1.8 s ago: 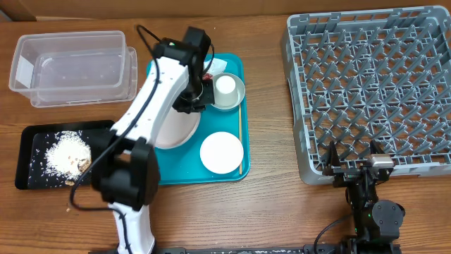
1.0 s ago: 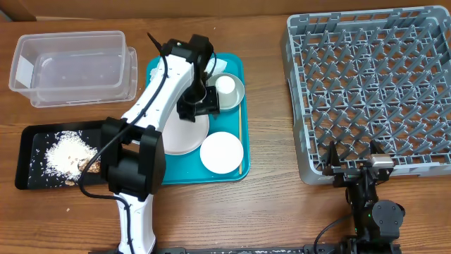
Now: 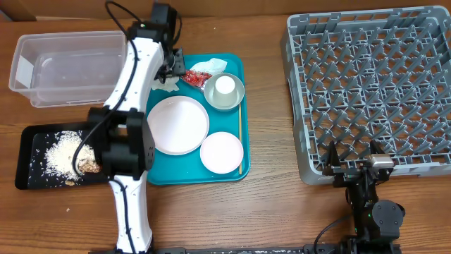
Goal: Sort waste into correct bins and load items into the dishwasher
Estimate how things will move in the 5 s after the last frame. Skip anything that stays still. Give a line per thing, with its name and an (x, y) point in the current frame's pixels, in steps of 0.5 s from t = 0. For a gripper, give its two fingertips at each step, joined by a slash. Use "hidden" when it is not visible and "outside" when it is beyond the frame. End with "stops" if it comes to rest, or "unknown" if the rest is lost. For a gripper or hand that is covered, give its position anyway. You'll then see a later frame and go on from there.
crumpled white napkin: (165, 79) (165, 79) (165, 79) (165, 80) (165, 82) (163, 74) (158, 46) (130, 24) (101, 51) (99, 70) (98, 70)
robot's left gripper: (160, 77)/(178, 74) (167, 83)/(172, 82) (163, 70)/(169, 70) (162, 89)/(181, 89) (171, 81)/(176, 82) (170, 69)/(170, 69) (160, 48)/(160, 48) (108, 19)/(108, 19) (53, 47)/(83, 22) (148, 33)/(171, 21) (187, 73)/(207, 62)

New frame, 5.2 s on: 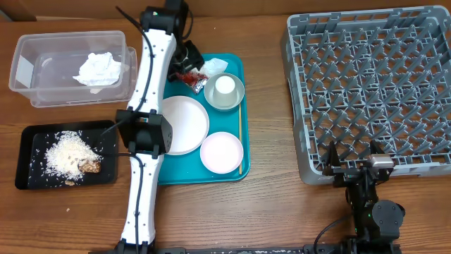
red foil wrapper: (190, 79) (190, 79) (190, 80) (162, 66) (127, 49) (92, 32) (98, 63) (102, 68) stops
crumpled white napkin: (208, 71) (208, 71) (208, 71) (208, 71) (208, 71) (208, 71) (208, 71) (208, 71) (208, 71) (205, 73) (160, 43)
robot's left gripper: (179, 80)/(197, 69) (174, 85)/(190, 72) (181, 81)/(184, 79) (180, 80)/(180, 80) (161, 36)/(161, 36) (76, 24)/(76, 24) (66, 46)/(76, 30) (144, 32)/(163, 16) (188, 65)/(209, 56) (199, 74)/(201, 72) (172, 44)/(172, 44)

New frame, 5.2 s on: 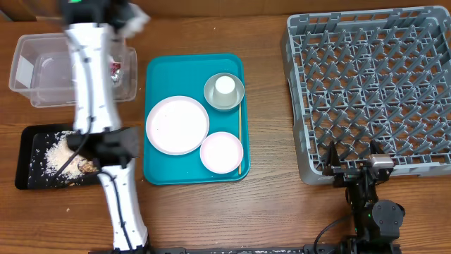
crumpled white napkin: (132, 21) (79, 65) (82, 77) stops
robot's left gripper: (113, 21)/(114, 21) (52, 72)/(73, 48) (60, 63)/(78, 32) (7, 68)/(33, 29) outside/(24, 47) stops
robot's right gripper: (332, 137)/(371, 135) (332, 137)/(371, 135) (332, 137)/(371, 135) (332, 137)/(371, 135) (332, 137)/(371, 135) (305, 179)/(321, 145) (332, 149)/(345, 127) (272, 112)/(299, 100) (195, 168)/(222, 143) (191, 172)/(213, 154) (196, 165)/(210, 157)

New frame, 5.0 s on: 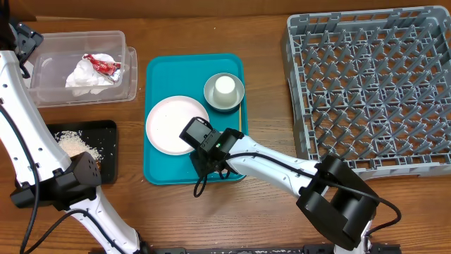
small pale pink bowl: (221, 152) (222, 150) (246, 132) (314, 81) (382, 30) (384, 24) (378, 28) (389, 34) (394, 45) (390, 50) (390, 51)
robot's right gripper: (196, 165)/(210, 157) (203, 162)/(206, 160) (200, 154)/(200, 154) (294, 56)/(294, 56) (389, 3)/(389, 3) outside (365, 9)/(365, 9) (385, 17)/(386, 19) (395, 53)/(398, 59) (422, 13)/(423, 13) (385, 17)/(385, 17)

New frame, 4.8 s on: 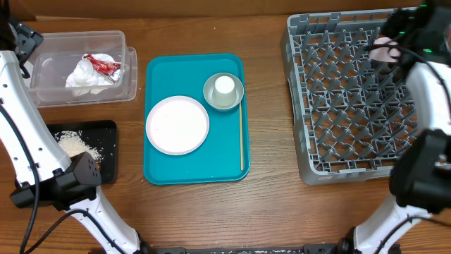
large pale pink plate: (178, 126) (178, 126) (178, 126) (178, 126) (178, 126) (178, 126) (178, 126) (177, 130) (180, 144) (222, 117) (332, 32)
robot's right gripper: (389, 5)/(389, 5) (402, 30)/(402, 30) (406, 27)/(410, 29) (319, 11)/(348, 15) (197, 104)/(232, 96) (186, 138)/(211, 135) (195, 139)/(206, 139) (195, 145)/(205, 145) (205, 151)/(205, 151) (244, 113)/(244, 113) (384, 31)/(384, 31)

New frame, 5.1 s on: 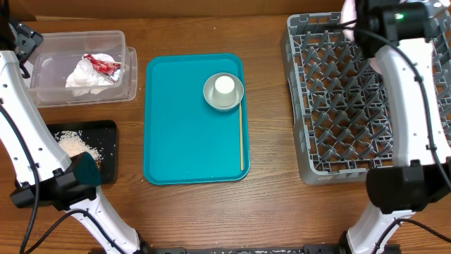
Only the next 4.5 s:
large pale pink plate: (354, 16) (353, 22) (351, 28) (349, 34) (348, 40) stops
robot's right gripper: (402, 24)/(402, 24) (392, 24)/(393, 24) (369, 29)/(369, 29) (327, 30)/(361, 36) (276, 16)/(318, 25) (211, 69)/(245, 66) (199, 89)/(231, 82) (202, 88)/(230, 82) (204, 87)/(231, 81) (209, 90)/(232, 85)

